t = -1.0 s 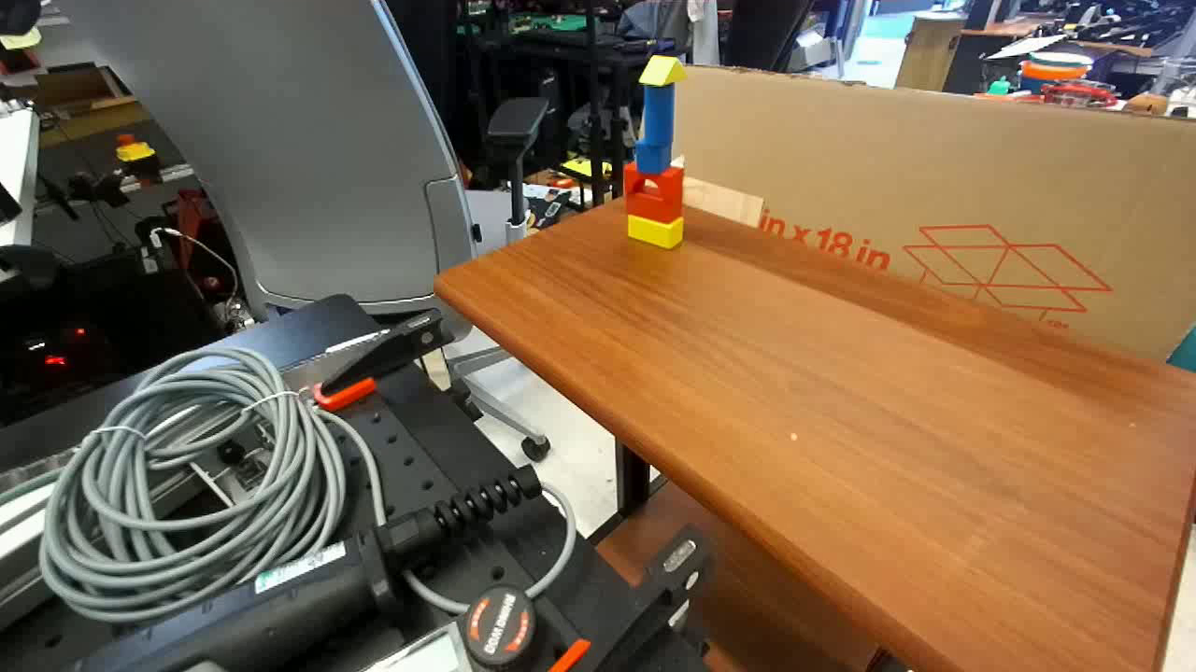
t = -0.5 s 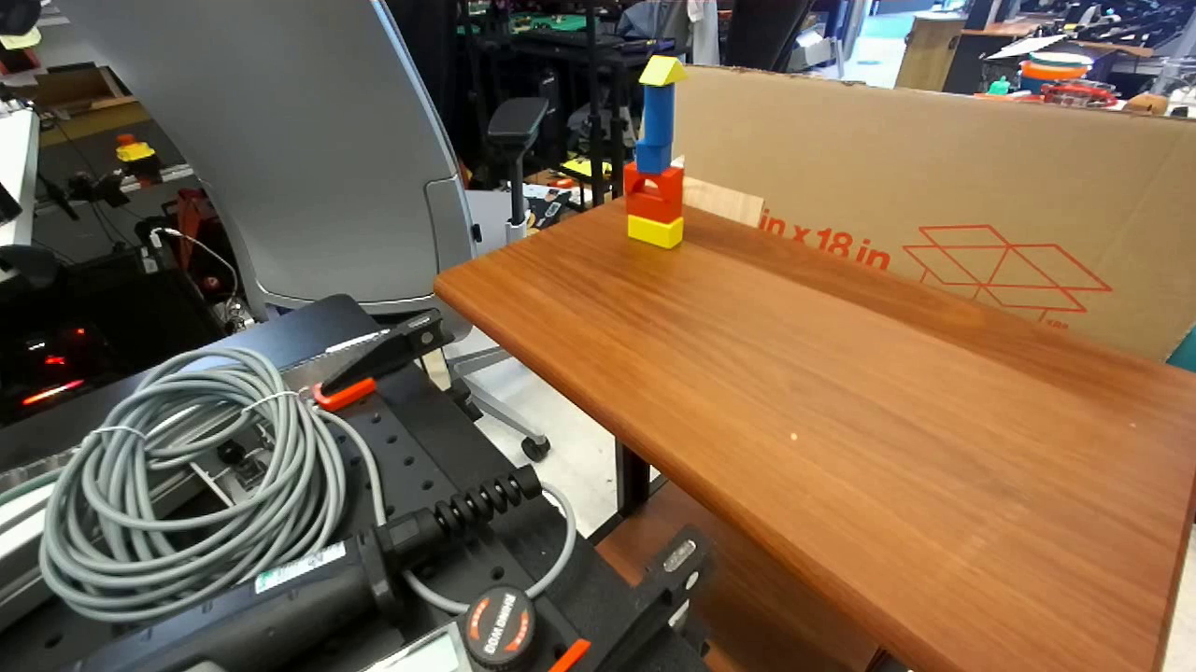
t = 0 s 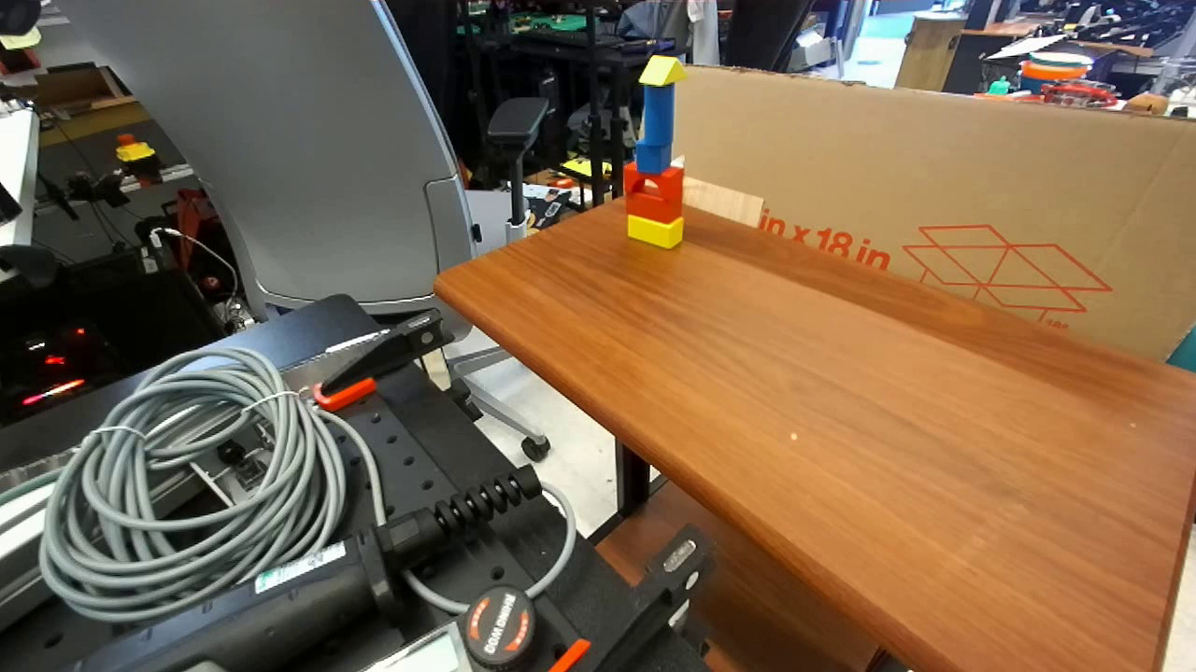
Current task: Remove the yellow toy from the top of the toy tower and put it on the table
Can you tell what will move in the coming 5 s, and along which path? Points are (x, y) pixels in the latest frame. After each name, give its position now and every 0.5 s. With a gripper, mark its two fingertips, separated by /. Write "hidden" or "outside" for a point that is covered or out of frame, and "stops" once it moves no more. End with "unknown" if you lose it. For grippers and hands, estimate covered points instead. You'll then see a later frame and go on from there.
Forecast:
yellow triangular block: (662, 71) (662, 71) (662, 71) (662, 71) (662, 71) (662, 71) (661, 70) (658, 63) (655, 57) hidden (861, 67)
gripper: outside outside outside outside (691, 18)/(611, 15) (701, 43)/(627, 37) (703, 58)/(631, 51) (695, 68)/(635, 62) (677, 73)/(653, 70) (716, 8)/(690, 5) (853, 23)/(819, 18)

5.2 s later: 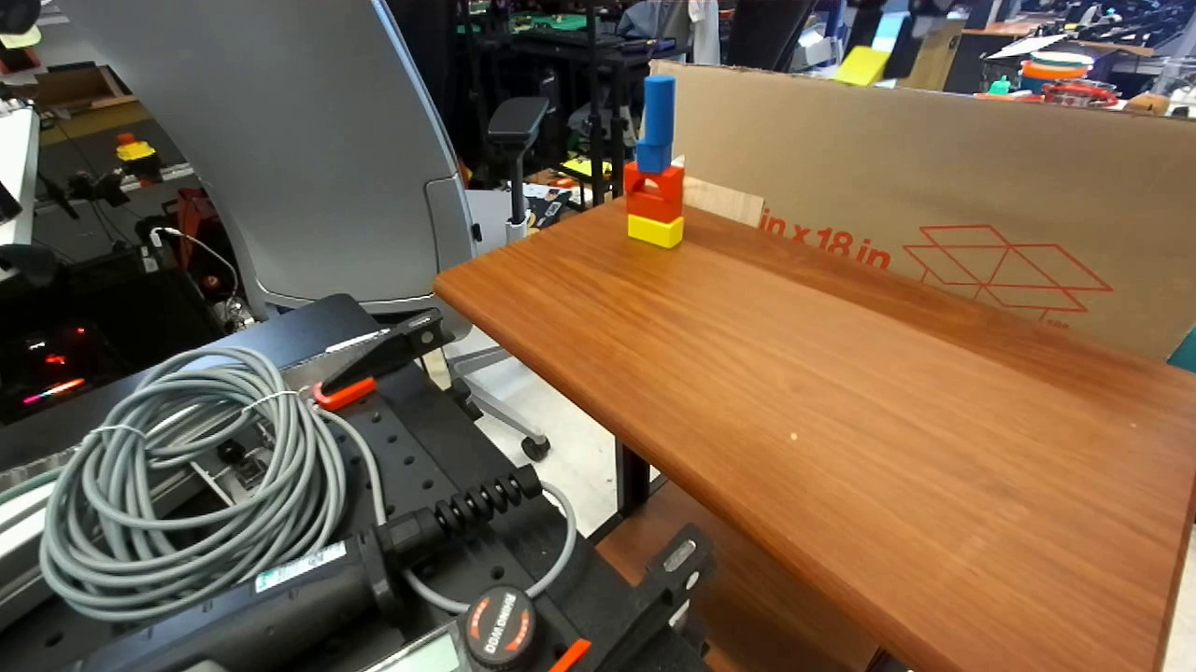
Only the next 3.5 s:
yellow triangular block: (861, 67) (851, 162) (834, 236) (821, 286) (816, 315) stops
gripper: (894, 83)/(857, 75) (885, 198)/(853, 185) (852, 247)/(825, 235) (840, 307)/(812, 295) (848, 323)/(808, 309) (921, 239)/(830, 220) outside/(898, 1) outside

